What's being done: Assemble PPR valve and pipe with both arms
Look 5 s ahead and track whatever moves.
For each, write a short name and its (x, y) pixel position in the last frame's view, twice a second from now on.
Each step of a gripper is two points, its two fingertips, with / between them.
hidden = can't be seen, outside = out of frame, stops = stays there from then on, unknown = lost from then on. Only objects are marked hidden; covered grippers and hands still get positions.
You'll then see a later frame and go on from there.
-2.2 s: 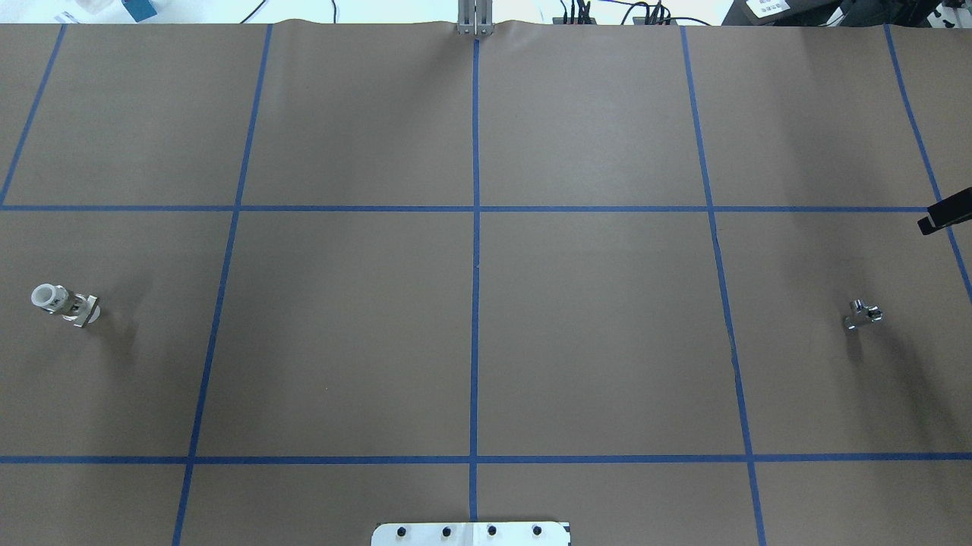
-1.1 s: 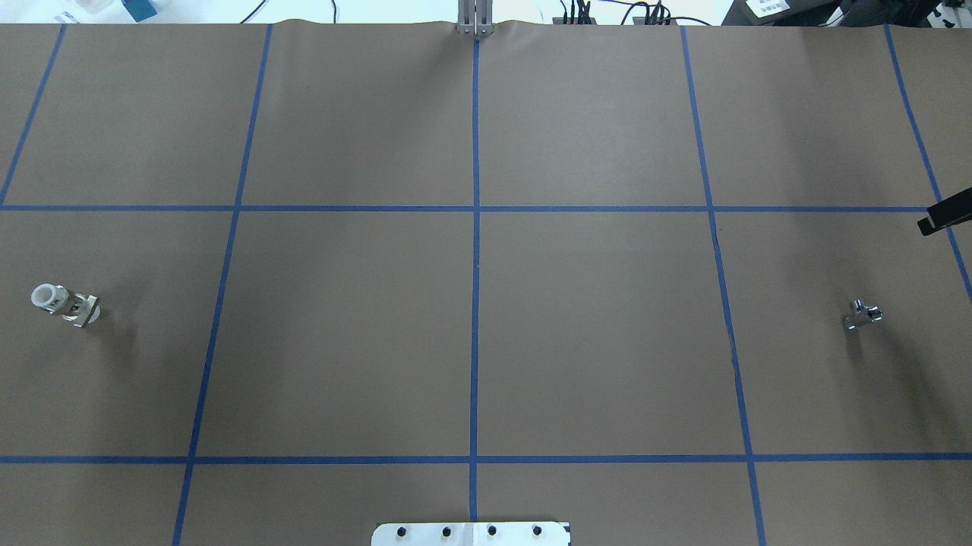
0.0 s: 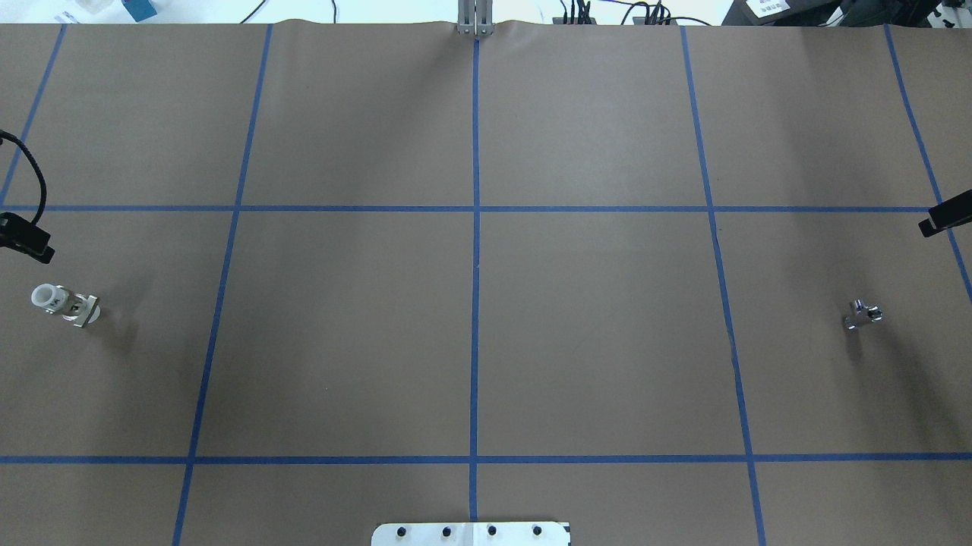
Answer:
white PPR valve: (67, 305) (67, 305) (67, 305) (67, 305) (67, 305) (68, 306) (77, 305) (183, 280) (321, 246) (427, 212) (466, 200)
robot's left gripper: outside/(49, 258) (0, 275)/(59, 287) (12, 287)/(69, 300) (16, 289)/(70, 302) (23, 292)/(71, 303) (40, 290)/(74, 298) (53, 290)/(75, 294) (127, 256)/(150, 256) (297, 236)/(321, 232) (407, 204)/(431, 199) (452, 191)/(474, 185)

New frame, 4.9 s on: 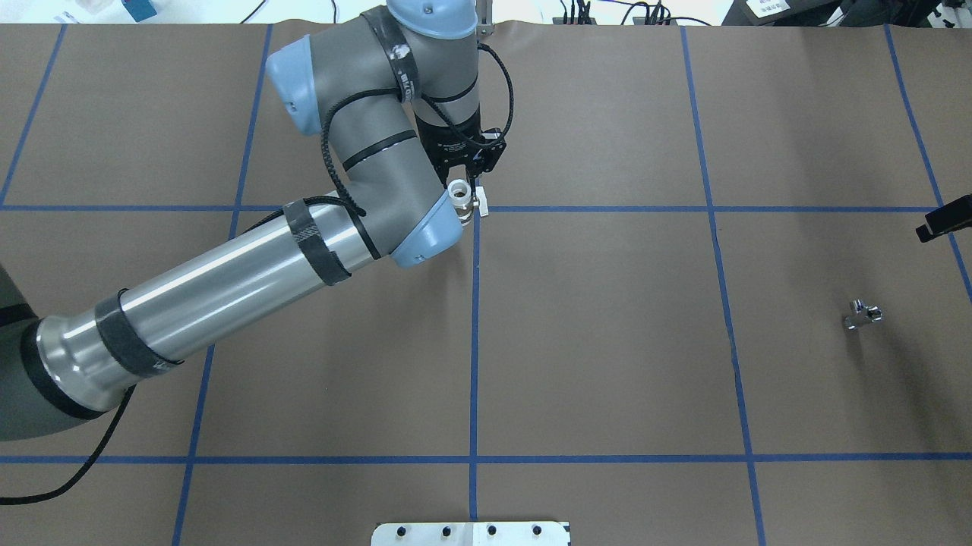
white PPR valve: (463, 200) (474, 197) (476, 200) (478, 203) (479, 208) stops
robot's left gripper: (445, 193)/(468, 187) (458, 192)/(479, 184) (460, 197)/(480, 189) (462, 198)/(481, 189) (464, 202)/(484, 194) (466, 208)/(486, 200) (457, 207)/(495, 193) (418, 195)/(461, 178) (318, 184)/(363, 167) (282, 179)/(327, 163) (273, 181)/(318, 166)
robot's right gripper: (918, 236)/outside (918, 238)/outside (917, 238)/outside (917, 239)/outside (916, 239)/(970, 229) (916, 239)/(970, 228) (913, 236)/(969, 226) (909, 236)/(965, 229) (879, 275)/(930, 270) (851, 309)/(903, 305) (837, 318)/(888, 313)

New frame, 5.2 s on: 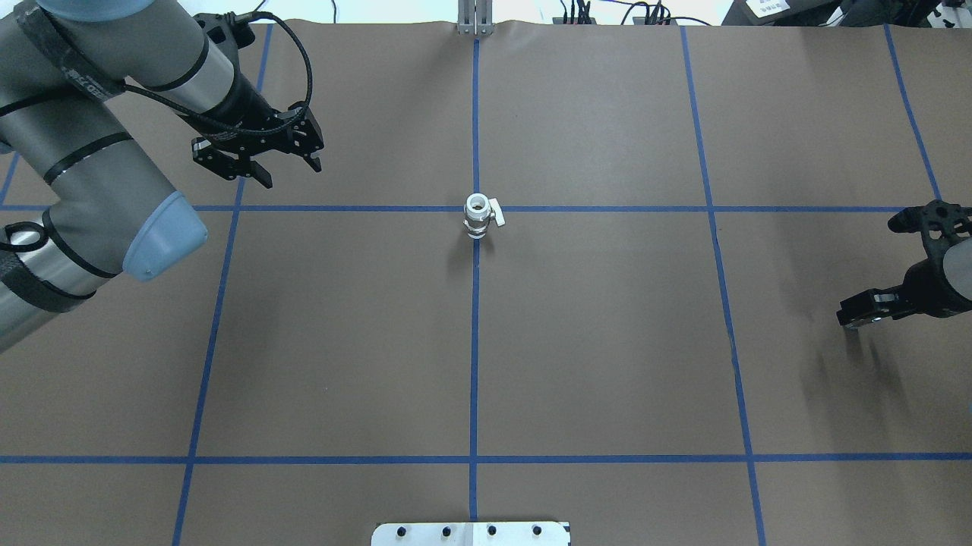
chrome pipe fitting: (861, 315) (861, 315) (861, 315) (857, 312) (812, 278) (717, 220) (591, 186) (525, 177) (485, 176) (482, 182) (480, 186)
robot's left gripper: (272, 181)/(317, 166) (271, 180)/(316, 165) (270, 180)/(315, 165) (270, 181)/(315, 167) (231, 173)/(277, 161) (118, 173)/(165, 170) (54, 186)/(109, 188) (41, 188)/(106, 190) (34, 196)/(98, 199) (34, 204)/(96, 208) (34, 203)/(97, 208)
robot's right gripper: (837, 319)/(887, 314) (841, 321)/(883, 316) (844, 321)/(878, 318) (849, 319)/(866, 318) (812, 291)/(828, 290) (709, 222)/(726, 222) (577, 188)/(595, 190) (494, 173)/(512, 176) (473, 179)/(491, 182) (468, 186)/(486, 189) (468, 188)/(486, 191)

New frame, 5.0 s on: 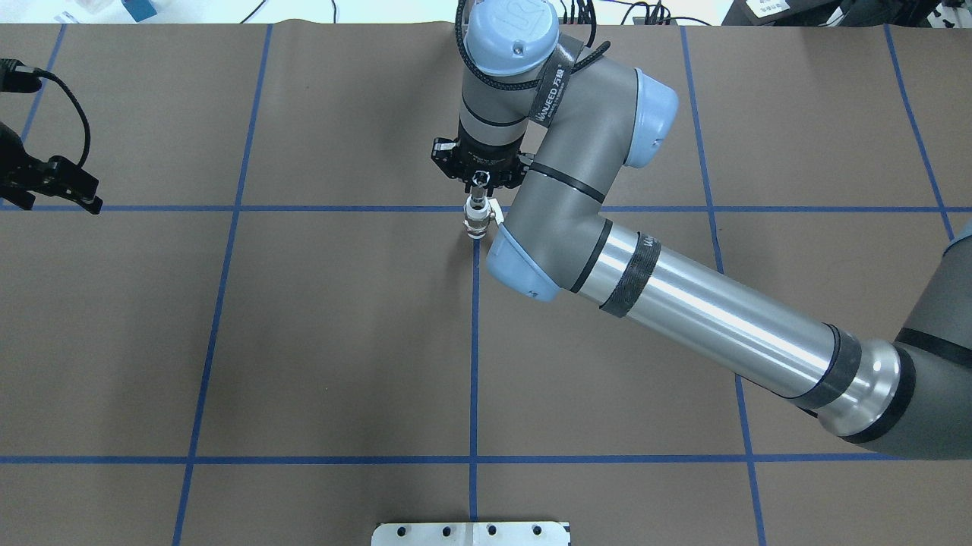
robot's right gripper: (468, 188)/(486, 191) (466, 191)/(484, 194) (466, 192)/(484, 195) (467, 192)/(485, 195) (469, 193)/(487, 196) (469, 194)/(487, 197) (470, 196)/(487, 199) (470, 198)/(488, 201) (460, 195)/(498, 201) (457, 192)/(496, 198) (516, 173)/(578, 186)

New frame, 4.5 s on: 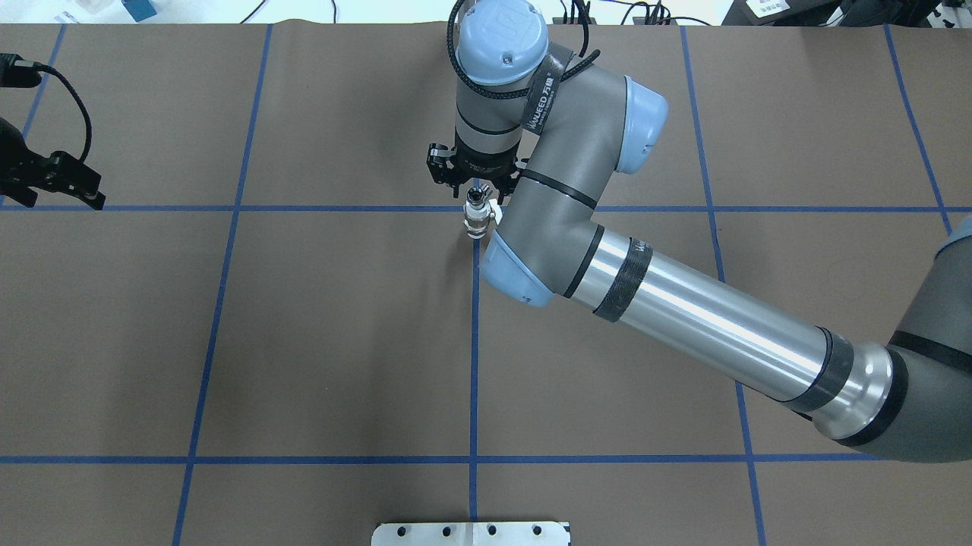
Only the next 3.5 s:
robot's left gripper: (37, 200)/(100, 204) (29, 192)/(93, 196) outside/(63, 185) outside/(34, 195) outside outside stops
robot's right gripper: (457, 192)/(496, 198) (511, 173)/(573, 186) (664, 176)/(726, 179) (838, 176)/(900, 171) (956, 200)/outside (965, 203)/outside (966, 198)/outside (970, 194)/outside

